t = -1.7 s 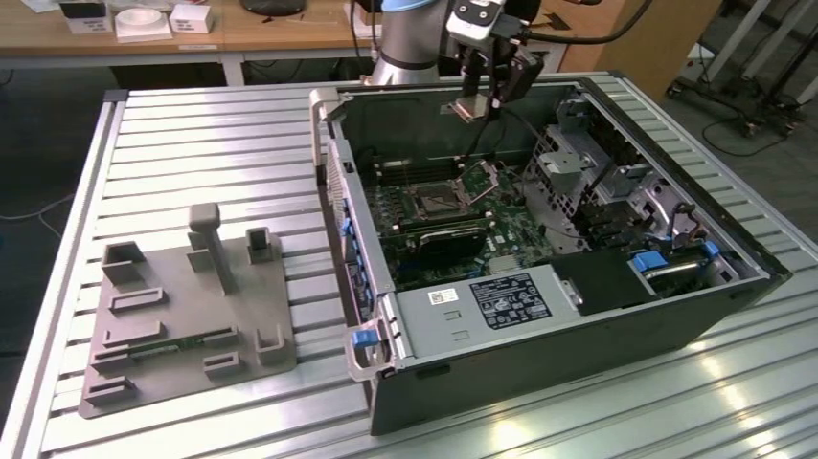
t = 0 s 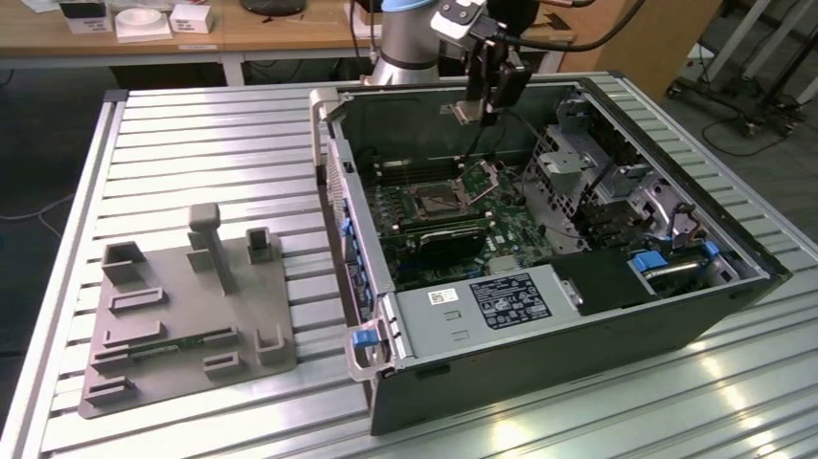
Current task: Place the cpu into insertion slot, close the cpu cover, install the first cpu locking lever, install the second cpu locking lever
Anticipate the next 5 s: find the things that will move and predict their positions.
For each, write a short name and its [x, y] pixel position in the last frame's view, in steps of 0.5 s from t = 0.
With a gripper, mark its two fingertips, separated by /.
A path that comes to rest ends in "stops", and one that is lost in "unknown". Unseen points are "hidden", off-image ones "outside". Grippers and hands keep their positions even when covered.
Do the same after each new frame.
silver CPU chip: [469, 111] [466, 114] [462, 117] [458, 121] [457, 122] [455, 123] [455, 126] [454, 130] [453, 134] [452, 138] [451, 140]
gripper: [490, 126]/[477, 106] [485, 130]/[473, 109] [480, 134]/[468, 113] [477, 138]/[465, 117] [475, 139]/[464, 118] [475, 139]/[463, 119] [475, 139]/[463, 119] [474, 142]/[463, 121] [473, 147]/[461, 127] [471, 152]/[459, 132] [470, 156]/[458, 135]

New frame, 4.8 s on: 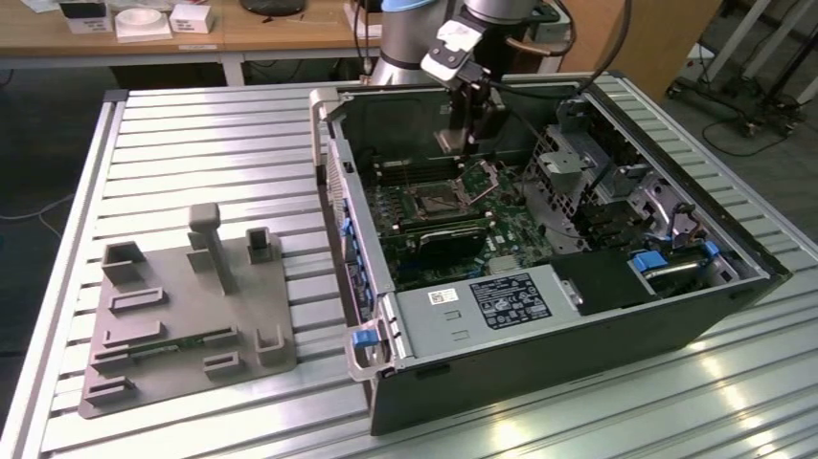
silver CPU chip: [451, 140] [451, 141] [451, 141] [451, 142] [450, 144] [449, 147] [447, 151] [446, 156] [446, 160] [445, 164] [444, 168]
gripper: [470, 155]/[458, 135] [470, 156]/[458, 135] [470, 156]/[458, 135] [470, 156]/[458, 135] [469, 157]/[457, 137] [467, 162]/[455, 141] [465, 166]/[453, 146] [462, 171]/[451, 150] [461, 175]/[450, 155] [459, 180]/[448, 159] [458, 183]/[447, 163]

